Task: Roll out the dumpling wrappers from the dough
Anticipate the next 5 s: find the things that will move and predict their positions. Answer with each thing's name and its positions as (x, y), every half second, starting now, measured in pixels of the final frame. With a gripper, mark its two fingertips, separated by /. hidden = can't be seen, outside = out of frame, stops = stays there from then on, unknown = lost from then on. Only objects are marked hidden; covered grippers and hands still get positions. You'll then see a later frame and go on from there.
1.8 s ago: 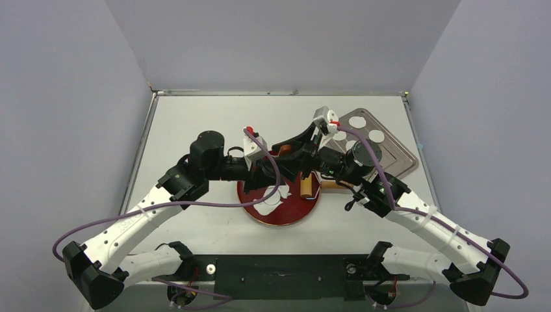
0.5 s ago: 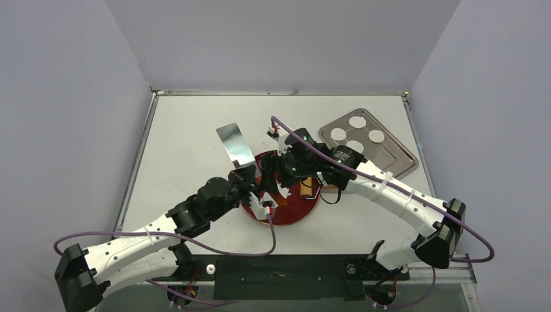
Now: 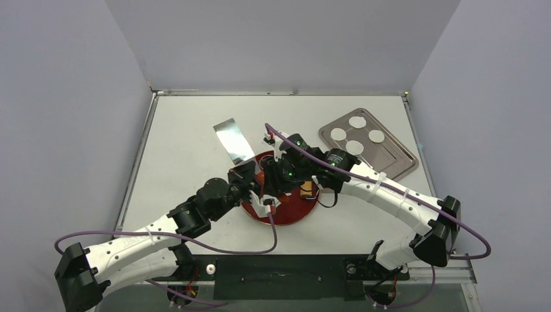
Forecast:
metal spatula with red-brown handle: (250, 162) (256, 166) (274, 174) (296, 185) (306, 199) (309, 212) (306, 215) (303, 215) (302, 213) (300, 206) (299, 202)
left gripper: (252, 171)/(257, 167) (245, 171)/(254, 168) (249, 182)/(253, 174) (240, 185)/(244, 179) (231, 183)/(239, 181) (235, 185)/(242, 184) stops
right gripper: (265, 189)/(271, 182) (271, 192)/(277, 187) (287, 197)/(293, 193) (308, 206)/(315, 202) (320, 219)/(327, 213) (324, 230)/(331, 225) (320, 234)/(327, 229) (315, 235)/(322, 230) (313, 232)/(320, 227) (311, 226)/(318, 221) (309, 222)/(316, 217)

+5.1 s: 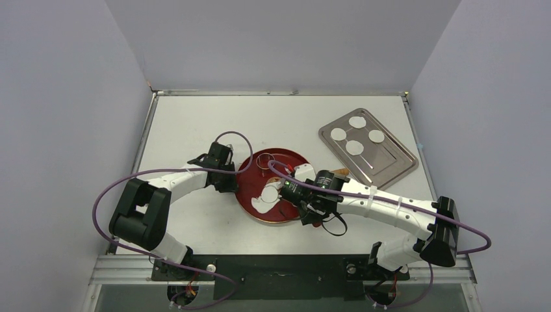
metal spatula with red-brown handle: (299, 202) (301, 203) (303, 215) (299, 214) (295, 208) (291, 202) (289, 196) (291, 193) (298, 200) (297, 205) (295, 206)
right gripper: (308, 221)/(315, 216) (312, 224)/(319, 219) (313, 235)/(320, 230) (309, 234)/(316, 228) (304, 227)/(311, 222) (298, 221)/(305, 216) (296, 215)/(303, 210) (301, 212)/(308, 207) (311, 220)/(318, 215) (310, 224)/(317, 218) (307, 225)/(314, 219)

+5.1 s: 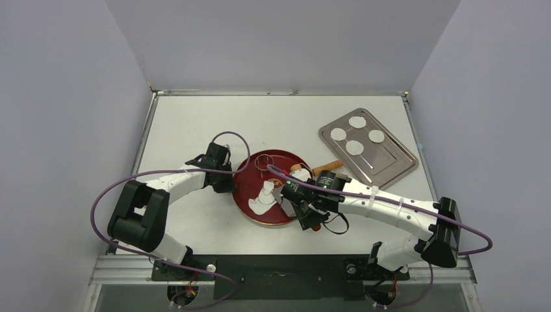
metal spatula with red-brown handle: (294, 206) (293, 205) (286, 199) (282, 191) (276, 188) (268, 187) (275, 188) (280, 190) (279, 192) (271, 190) (276, 192)
metal ring cutter: (264, 162) (264, 162) (263, 162) (263, 162) (260, 161) (255, 160) stops
small white dough scrap: (269, 185) (269, 185) (265, 182) (262, 174) (258, 173) (252, 173) stops
right gripper: (307, 225)/(313, 220) (304, 224)/(311, 219) (298, 218)/(305, 213) (294, 210)/(301, 205) (288, 206)/(295, 201) (281, 204)/(288, 199) (287, 205)/(294, 200) (293, 206)/(299, 201) (291, 205)/(297, 199) (282, 203)/(287, 197) (287, 205)/(292, 199)

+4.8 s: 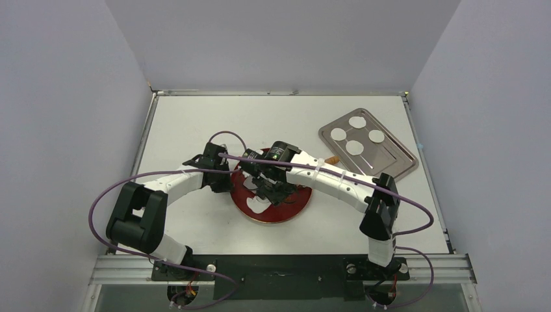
metal spatula with red-brown handle: (266, 189) (287, 195) (302, 200) (303, 200) (301, 195) (299, 189) (296, 184) (294, 184) (291, 181) stops
round red plate: (270, 185) (270, 185) (270, 185) (271, 185) (272, 184) (273, 183) (273, 183) (272, 179) (273, 175) stops
wooden dough roller: (313, 166) hidden hidden hidden hidden (322, 194) (322, 194) (319, 193) (317, 191) stops
metal ring cutter: (254, 159) (254, 159) (256, 158) (264, 156) (269, 154) (273, 153) (273, 153) (274, 150) (277, 146) stops
flat white dough with round cut wrapper: (260, 200) (260, 200) (259, 199) (258, 196) (258, 193) (257, 190) (257, 190) (257, 186) (257, 180) stops
small white dough scrap: (251, 172) (251, 172) (252, 171) (257, 168) (261, 166) (264, 164) (264, 164) (265, 160) (268, 155) stops
left gripper: (228, 188)/(233, 186) (228, 188)/(233, 186) (228, 185)/(233, 183) (229, 177)/(235, 175) (227, 170)/(237, 169) (224, 172)/(236, 171) (224, 189)/(237, 184) (230, 180)/(236, 178) (228, 176)/(236, 174) (230, 174)/(238, 173) (233, 176)/(240, 174)
right gripper: (276, 202)/(282, 196) (299, 209)/(304, 203) (315, 215)/(320, 209) (317, 215)/(323, 209) (317, 208)/(322, 201) (315, 200)/(321, 193) (314, 197)/(319, 190) (312, 197)/(318, 190) (306, 194)/(311, 188) stops

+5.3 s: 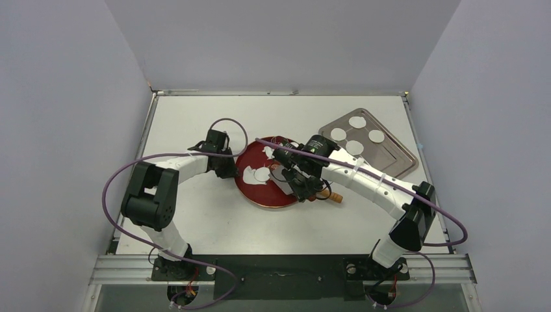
metal spatula with red-brown handle: (291, 183) (291, 186) (290, 190) (288, 191) (282, 194) (276, 198) (273, 199) (269, 198) (265, 196) (265, 194) (273, 198)
right gripper: (302, 196)/(307, 190) (302, 200)/(307, 193) (301, 203)/(307, 196) (298, 203)/(304, 197) (293, 204)/(298, 198) (288, 208)/(293, 202) (283, 210)/(288, 204) (278, 211)/(284, 205) (275, 209)/(280, 203) (275, 207)/(280, 201) (284, 211)/(289, 205)

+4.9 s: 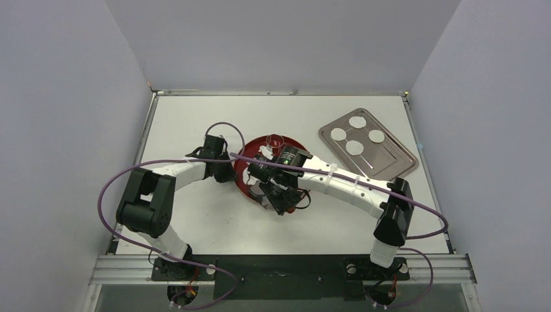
metal spatula with red-brown handle: (271, 197) (279, 202) (276, 203) (278, 200) (277, 193) (276, 190) (276, 190) (276, 192) (281, 200) (283, 206) (282, 209)
metal ring cutter: (275, 141) (275, 141) (274, 141) (274, 141) (274, 141) (272, 142) (269, 142) (269, 143) (265, 149) stops
flat white dough with round cut wrapper: (256, 177) (256, 177) (255, 177) (255, 177) (255, 177) (254, 177) (252, 178) (254, 180) (257, 188) stops
small white dough scrap: (266, 152) (265, 152) (265, 152) (265, 152) (265, 152) (264, 152) (261, 153) (262, 154) (258, 161) stops
left gripper: (232, 180)/(238, 178) (232, 181)/(238, 178) (232, 181)/(238, 178) (232, 181)/(238, 178) (232, 181)/(238, 178) (231, 175)/(237, 172) (228, 160)/(234, 158) (230, 165)/(236, 163) (231, 177)/(237, 175) stops
right gripper: (282, 209)/(287, 203) (289, 215)/(294, 209) (286, 215)/(291, 209) (287, 213)/(292, 207) (286, 208)/(292, 202) (286, 206)/(292, 200) (288, 206)/(294, 200) (288, 209)/(294, 203) (295, 219)/(301, 213) (298, 224)/(304, 218) (296, 226)/(302, 220)

